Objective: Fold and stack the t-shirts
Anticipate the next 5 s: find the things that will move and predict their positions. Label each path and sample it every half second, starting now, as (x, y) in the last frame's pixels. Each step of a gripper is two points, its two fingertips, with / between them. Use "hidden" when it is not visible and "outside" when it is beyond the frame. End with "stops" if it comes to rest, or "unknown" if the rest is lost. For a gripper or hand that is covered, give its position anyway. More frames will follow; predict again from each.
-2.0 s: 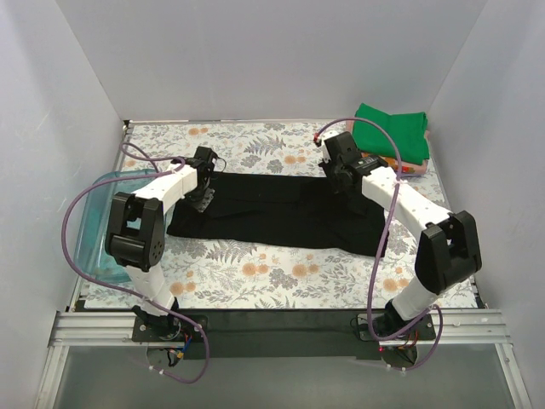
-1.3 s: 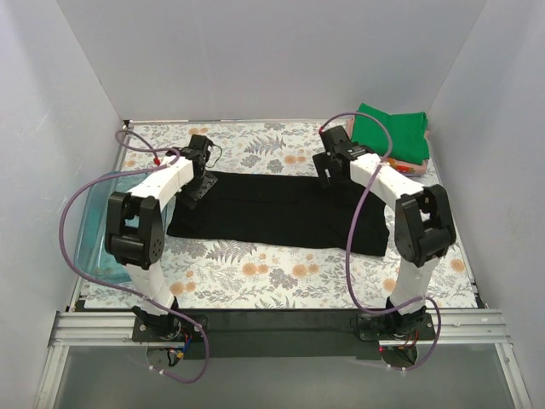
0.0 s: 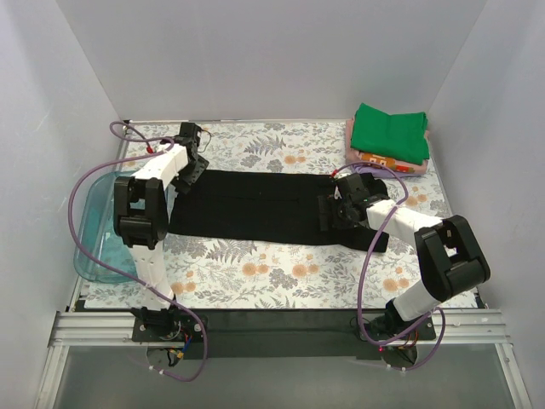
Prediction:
black t-shirt: (279, 208) (279, 208) (277, 209) (261, 216) (253, 216) (268, 218) (276, 219) stops
robot's left gripper: (188, 192)/(200, 175) (198, 191)/(212, 175) (206, 212)/(219, 199) (213, 247)/(228, 233) (238, 265)/(253, 251) (272, 274)/(290, 263) (291, 273)/(310, 263) (264, 263)/(292, 249) (196, 306)/(226, 296) (214, 298)/(231, 292) (232, 294)/(234, 293)
robot's right gripper: (321, 226)/(347, 223) (331, 220)/(358, 220) (338, 220)/(364, 224) (303, 204)/(327, 200) (282, 168)/(303, 160) (288, 150)/(308, 144) (282, 141)/(302, 137) (293, 116)/(316, 111) (306, 261)/(330, 256) (301, 290)/(324, 283) (302, 305)/(325, 297)

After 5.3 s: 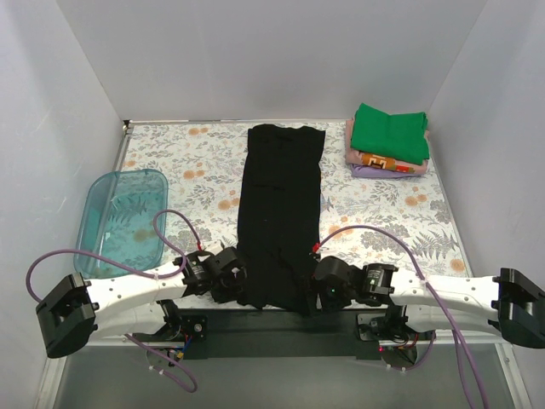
black t-shirt: (279, 218) (279, 218) (280, 225) (281, 223) (281, 212) (282, 199) (282, 192) stops
robot's left gripper: (238, 299)/(240, 298) (236, 303)/(238, 302) (231, 310)/(233, 309) (239, 303)/(241, 302) (254, 244)/(255, 243) (251, 208)/(253, 206) (247, 197)/(248, 196) (239, 196)/(255, 185) (225, 234)/(245, 219) (235, 250)/(247, 240) (243, 244)/(245, 243)
robot's right gripper: (302, 312)/(324, 306) (311, 309)/(314, 309) (319, 314)/(319, 314) (314, 301)/(314, 301) (313, 248)/(313, 248) (315, 208)/(315, 208) (315, 199)/(315, 199) (306, 195)/(325, 194) (308, 229)/(329, 228) (313, 247)/(329, 248) (314, 246)/(320, 247)

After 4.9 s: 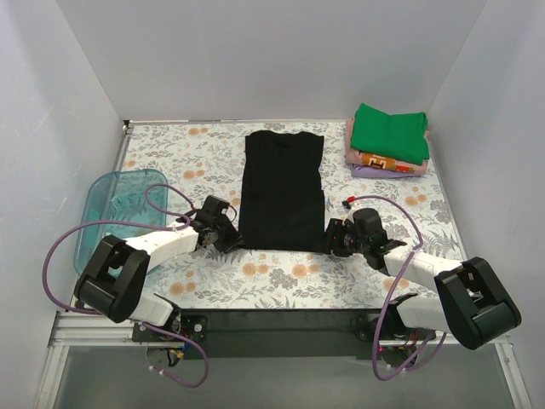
black t-shirt: (282, 192) (279, 202) (275, 224) (275, 222) (274, 211) (273, 197) (273, 194) (273, 188) (275, 181) stops
robot's left gripper: (241, 246)/(245, 243) (240, 249)/(242, 248) (232, 290)/(234, 289) (233, 280)/(235, 279) (235, 242)/(237, 241) (232, 197)/(234, 196) (230, 175)/(231, 174) (235, 164)/(236, 162) (239, 162)/(243, 159) (224, 163)/(245, 147) (229, 163)/(250, 148)
robot's right gripper: (313, 246)/(323, 247) (317, 252)/(317, 252) (319, 289)/(319, 289) (318, 283)/(318, 283) (312, 244)/(312, 244) (315, 201)/(315, 201) (313, 181)/(313, 181) (311, 166)/(311, 166) (311, 161)/(312, 161) (306, 155)/(326, 158) (287, 169)/(307, 168)

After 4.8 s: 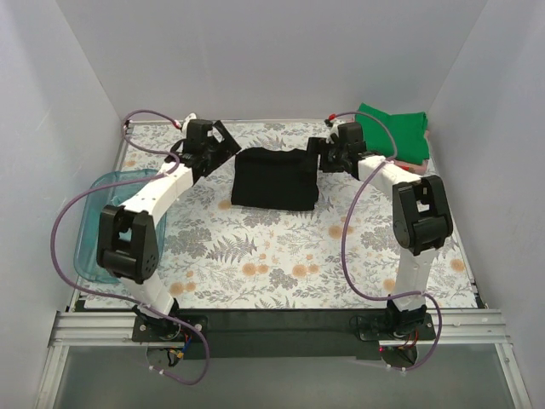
black t-shirt: (275, 179) (275, 179) (275, 175) (276, 212) (277, 233) (275, 230) (274, 228) (274, 228) (274, 228) (268, 225) (273, 216)
robot's left gripper: (217, 164)/(239, 147) (240, 165)/(260, 151) (249, 158)/(267, 144) (238, 206)/(256, 189) (229, 223)/(248, 205) (235, 211)/(256, 195) (233, 206)/(253, 189) (208, 184)/(229, 164) (181, 235)/(199, 208) (179, 242)/(196, 214) (177, 247)/(193, 218)
robot's right gripper: (299, 166)/(320, 167) (283, 164)/(303, 164) (283, 163)/(301, 163) (282, 198)/(301, 195) (284, 215)/(303, 212) (285, 207)/(304, 206) (287, 203)/(305, 203) (304, 201)/(327, 197) (303, 234)/(327, 229) (296, 228)/(307, 226) (301, 215)/(301, 215)

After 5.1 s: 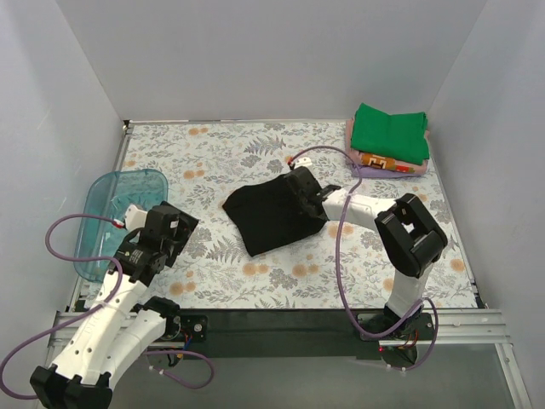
black t-shirt: (273, 215) (306, 171) (334, 141) (354, 117) (361, 105) (364, 90) (372, 110) (382, 125) (387, 130) stops
robot's left gripper: (177, 247)/(193, 219) (177, 249)/(195, 221) (177, 249)/(195, 222) (179, 248)/(199, 221) (182, 247)/(201, 220) (184, 247)/(203, 221) (184, 248)/(205, 223) (185, 249)/(205, 225) (185, 249)/(205, 224) (184, 242)/(205, 217) (185, 239)/(206, 214)
robot's right gripper: (307, 202)/(307, 202) (335, 146)/(335, 146) (358, 114)/(358, 114) (368, 93)/(368, 93) (378, 87)/(378, 87) (379, 71)/(379, 71) (395, 93)/(395, 93) (418, 113)/(418, 113) (409, 124)/(435, 127) (401, 124)/(431, 130) (384, 111)/(412, 115)

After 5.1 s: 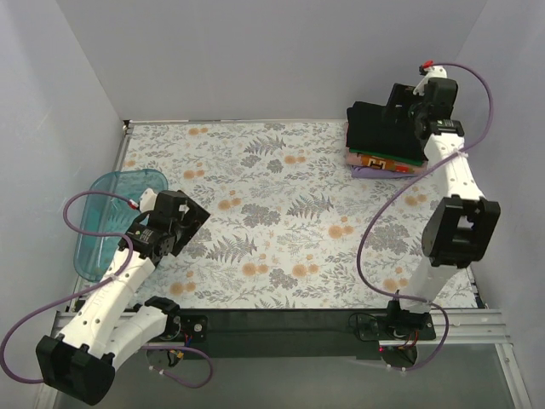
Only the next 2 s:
robot's left gripper: (185, 239)/(206, 214) (186, 235)/(207, 211) (190, 229)/(212, 206) (188, 231)/(209, 207) (182, 239)/(202, 215)
robot's right gripper: (384, 111)/(412, 115) (389, 107)/(413, 113) (393, 110)/(413, 119) (395, 114)/(418, 121) (373, 210)/(397, 216)

